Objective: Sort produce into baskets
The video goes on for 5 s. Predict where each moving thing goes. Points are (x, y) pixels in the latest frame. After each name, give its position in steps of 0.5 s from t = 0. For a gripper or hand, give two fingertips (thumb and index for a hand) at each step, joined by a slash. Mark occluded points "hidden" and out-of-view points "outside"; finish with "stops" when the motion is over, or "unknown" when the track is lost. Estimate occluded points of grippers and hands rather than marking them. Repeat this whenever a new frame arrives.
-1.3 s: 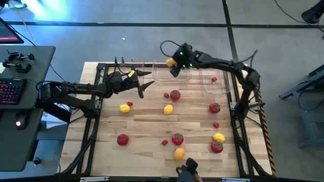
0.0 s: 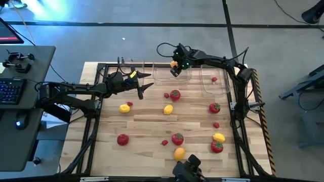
orange mango: (174, 64) (174, 67) (174, 69) (174, 71) (173, 73) stops
human hand: outside outside outside (191, 170)/(192, 162) (189, 174)/(189, 169) (188, 178)/(186, 175) outside outside outside outside outside
robot's right gripper: (175, 70)/(179, 66) (175, 74)/(177, 68) (176, 75)/(176, 69) (176, 77)/(177, 71) (176, 79)/(176, 72) (173, 78)/(173, 71) (169, 76)/(169, 76) (178, 87)/(178, 87) (182, 95)/(182, 95) (177, 99)/(180, 92) (172, 98)/(177, 89)

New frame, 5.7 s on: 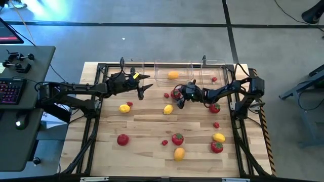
red tomato: (176, 94) (172, 92) (148, 86) (133, 81) (135, 80) (136, 82) stops
robot's left gripper: (150, 77)/(153, 84) (143, 75)/(145, 80) (131, 70)/(132, 73) (122, 68)/(123, 69) (121, 68)/(122, 69) (121, 68)/(122, 70) (123, 70)/(124, 72) (124, 72)/(125, 74) (124, 72)/(125, 74) (130, 76)/(130, 77) (133, 84)/(133, 86)
robot's right gripper: (173, 97)/(177, 91) (169, 94)/(173, 88) (146, 89)/(149, 82) (131, 84)/(135, 77) (133, 83)/(136, 77) (133, 84)/(137, 76) (136, 78)/(139, 71) (138, 84)/(138, 84) (168, 93)/(168, 93) (172, 97)/(172, 96) (164, 97)/(168, 91)

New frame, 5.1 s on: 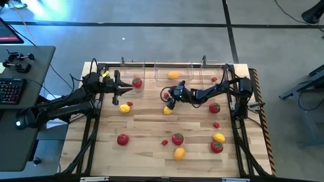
red tomato: (178, 139) (178, 139) (178, 139) (178, 139) (175, 135) (172, 134) (172, 134) (167, 128) (150, 103) (135, 82) (136, 83)
robot's left gripper: (133, 86)/(133, 88) (133, 88)/(133, 90) (136, 93)/(136, 94) (139, 98)/(138, 100) (141, 101)/(141, 103) (141, 102)/(141, 103) (141, 103)/(141, 105) (141, 100)/(140, 101) (132, 92)/(132, 92) (127, 86)/(127, 86) (127, 86)/(127, 87)
robot's right gripper: (164, 97)/(168, 91) (171, 105)/(172, 98) (178, 129)/(177, 122) (179, 141)/(179, 133) (178, 143)/(178, 132) (173, 138)/(173, 127) (170, 139)/(170, 128) (168, 133)/(168, 125) (145, 100)/(147, 92) (132, 85)/(134, 78) (133, 85)/(136, 76)

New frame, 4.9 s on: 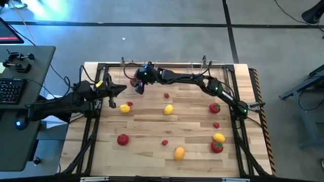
red tomato: (135, 82) (138, 87) (136, 89) (139, 89) stops
robot's left gripper: (127, 86)/(127, 87) (127, 87)/(127, 87) (127, 87)/(127, 88) (128, 89)/(128, 89) (129, 90)/(129, 90) (134, 96)/(134, 96) (139, 100)/(139, 100) (139, 104)/(139, 104) stops
robot's right gripper: (133, 85)/(136, 77) (133, 88)/(136, 79) (135, 85)/(137, 78) (133, 79)/(133, 79) (136, 84)/(136, 84) (157, 98)/(157, 98) (184, 121)/(184, 121) (210, 126)/(210, 126) (214, 127)/(217, 123) (213, 128)/(217, 124) (201, 111)/(201, 110)

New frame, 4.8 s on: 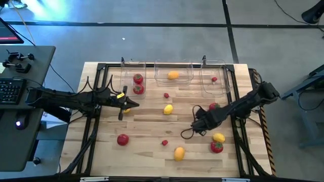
orange mango: (179, 154) (179, 154) (179, 154) (179, 154) (179, 154) (179, 154) (179, 154) (179, 154) (179, 154) hidden (170, 150)
robot's right gripper: (206, 121)/(207, 121) (207, 86)/(207, 86) (209, 75)/(209, 75) (211, 77)/(212, 77) (209, 73)/(213, 71) (199, 82)/(204, 77) (184, 124)/(184, 116) (181, 147)/(179, 139) (176, 151)/(175, 143) (178, 153)/(177, 144) (180, 156)/(176, 148)

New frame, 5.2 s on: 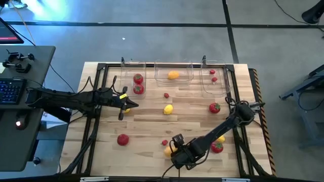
orange mango: (170, 150) (162, 152) (160, 152) (160, 152) (160, 153) hidden hidden (165, 60) (165, 64) (166, 71) (166, 71)
robot's right gripper: (181, 157)/(177, 148) (174, 152)/(173, 143) (167, 154)/(168, 150) (159, 160)/(162, 152) (158, 156)/(165, 146) (162, 155)/(166, 149) (164, 117)/(167, 110) (165, 64)/(169, 60) (161, 67)/(166, 65) (161, 69)/(166, 69) (160, 70)/(167, 68)

